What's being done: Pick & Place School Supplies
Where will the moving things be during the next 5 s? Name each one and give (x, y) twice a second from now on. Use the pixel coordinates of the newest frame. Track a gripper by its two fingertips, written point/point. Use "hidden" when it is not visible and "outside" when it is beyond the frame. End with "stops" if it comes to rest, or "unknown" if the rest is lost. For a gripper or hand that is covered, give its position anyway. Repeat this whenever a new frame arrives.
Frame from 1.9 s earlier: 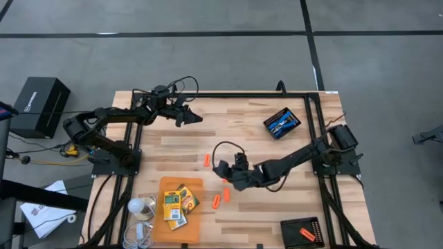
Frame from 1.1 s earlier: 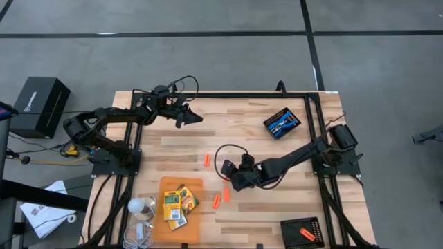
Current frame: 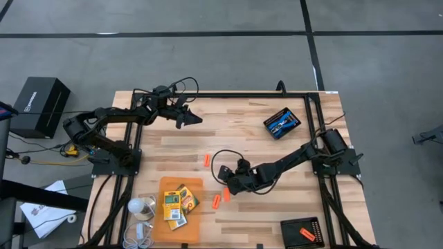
orange eraser: hidden hidden hidden hidden hidden hidden (281, 228) (286, 233) (293, 239) stops
robot's left gripper: (203, 120)/(203, 121) (203, 120)/(203, 121) (203, 121)/(202, 122) (202, 122)/(202, 123) (201, 120)/(201, 120) (200, 119)/(200, 119) (201, 119)/(201, 119) (201, 119)/(201, 119) (201, 119)/(200, 119) (201, 120)/(201, 121) (203, 147)/(204, 148)
robot's right gripper: (222, 178)/(227, 180) (223, 176)/(227, 178) (225, 180)/(230, 182) (227, 180)/(231, 182) (227, 179)/(227, 179) (237, 196)/(238, 196) (271, 235)/(271, 235) (301, 244)/(301, 244) outside/(303, 248) (296, 239)/(302, 235) (284, 198)/(289, 195)

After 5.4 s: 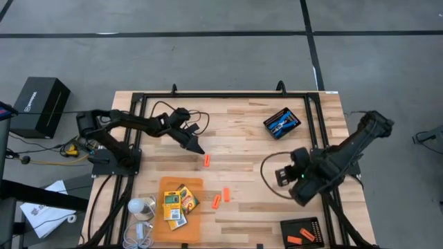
robot's left gripper: (204, 153)/(205, 153) (205, 150)/(209, 149) (210, 156)/(214, 155) (208, 158)/(211, 157) (208, 160)/(211, 159) (203, 163)/(207, 162) (201, 164)/(205, 163) (201, 164)/(205, 163) (200, 164)/(204, 163) (201, 164)/(204, 162) (204, 158)/(208, 157)
robot's right gripper: (284, 169)/(289, 167) (286, 149)/(291, 146) (292, 140)/(297, 136) (294, 138)/(298, 133) (294, 138)/(298, 133) (298, 135)/(302, 131) stops

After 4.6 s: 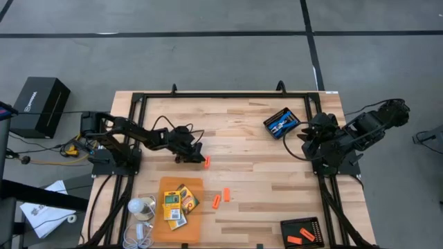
orange eraser: (207, 162) (207, 162) (208, 163) (208, 163) (207, 162) (206, 162) (205, 162) (203, 162) (195, 162) (196, 161) (197, 157)
robot's left gripper: (201, 162)/(204, 161) (205, 158)/(208, 157) (209, 164)/(212, 164) (204, 165)/(207, 165) (203, 163)/(206, 163) (202, 163)/(205, 163) (202, 163)/(205, 163) (195, 163)/(198, 163) (189, 161)/(192, 162) (194, 160)/(194, 160) (198, 153)/(198, 153)

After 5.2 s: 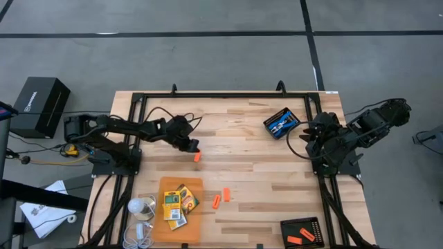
orange eraser: (198, 156) (198, 156) (198, 156) (196, 155) (199, 151) (228, 148) (266, 167) (279, 148) (279, 137) (280, 130) (279, 127)
robot's left gripper: (199, 152)/(199, 152) (197, 155)/(199, 156) (196, 155)/(199, 156) (190, 158)/(193, 158) (193, 156)/(194, 156) (226, 150)/(226, 150) (267, 175)/(267, 176) (279, 149)/(279, 149) (278, 141)/(278, 142) (280, 135)/(280, 136) (280, 129)/(279, 129)
robot's right gripper: (299, 136)/(303, 131) (299, 135)/(303, 130) (299, 135)/(303, 130) (300, 135)/(303, 130) (300, 135)/(303, 130) (301, 130)/(304, 125) (305, 128)/(309, 124) (302, 137)/(304, 133) (295, 132)/(298, 125) (286, 130)/(288, 123) (278, 129)/(280, 122)

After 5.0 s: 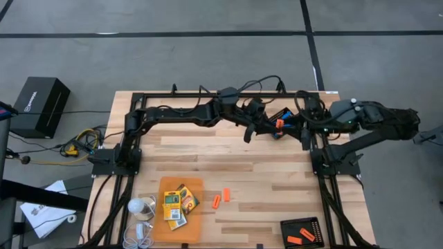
orange eraser: (280, 127) (278, 123) (278, 122) (278, 121) (279, 122) (291, 129) (303, 136) (305, 163) (300, 197) (295, 220) (290, 230)
robot's left gripper: (280, 130)/(280, 131) (278, 124)/(278, 125) (278, 123)/(277, 124) (278, 124)/(277, 124) (277, 121)/(277, 122) (277, 120)/(276, 123) (266, 110)/(264, 114) (249, 107)/(248, 108) (245, 113)/(244, 114) stops
robot's right gripper: (278, 129)/(280, 122) (274, 123)/(275, 117) (273, 122)/(275, 116) (272, 120)/(273, 118) (271, 121)/(272, 120) (275, 117)/(275, 116) (300, 120)/(300, 119) (298, 163)/(298, 162) (298, 191)/(298, 190) (291, 223)/(292, 223) (292, 235)/(293, 235)

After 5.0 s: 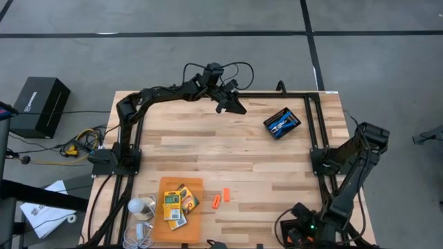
orange eraser: (294, 240) (294, 240) (291, 236) (280, 223) (274, 215) stops
orange eraser: (289, 230) (289, 230) (286, 226) (277, 213) (271, 205) stops
orange eraser: (307, 234) (307, 234) hidden hidden (288, 215) stops
black mesh basket: (302, 233) (302, 233) (299, 229) (288, 217) (282, 210) stops
robot's left gripper: (246, 112)/(245, 114) (246, 112)/(245, 114) (242, 127)/(241, 127) (252, 133)/(251, 136) (235, 123)/(235, 126) (234, 119)/(234, 122) (232, 116)/(233, 119) (219, 119)/(222, 121) (193, 124)/(194, 125) (189, 128)/(190, 128) (191, 130)/(192, 131)
robot's right gripper: (292, 235)/(293, 235) (293, 233)/(295, 230) (290, 229)/(292, 226) (269, 203)/(271, 200) (280, 215)/(280, 214) (274, 175)/(274, 175) (241, 161)/(241, 161) (234, 182)/(234, 182) (231, 187)/(231, 187) (226, 193)/(226, 193) (228, 203)/(228, 203)

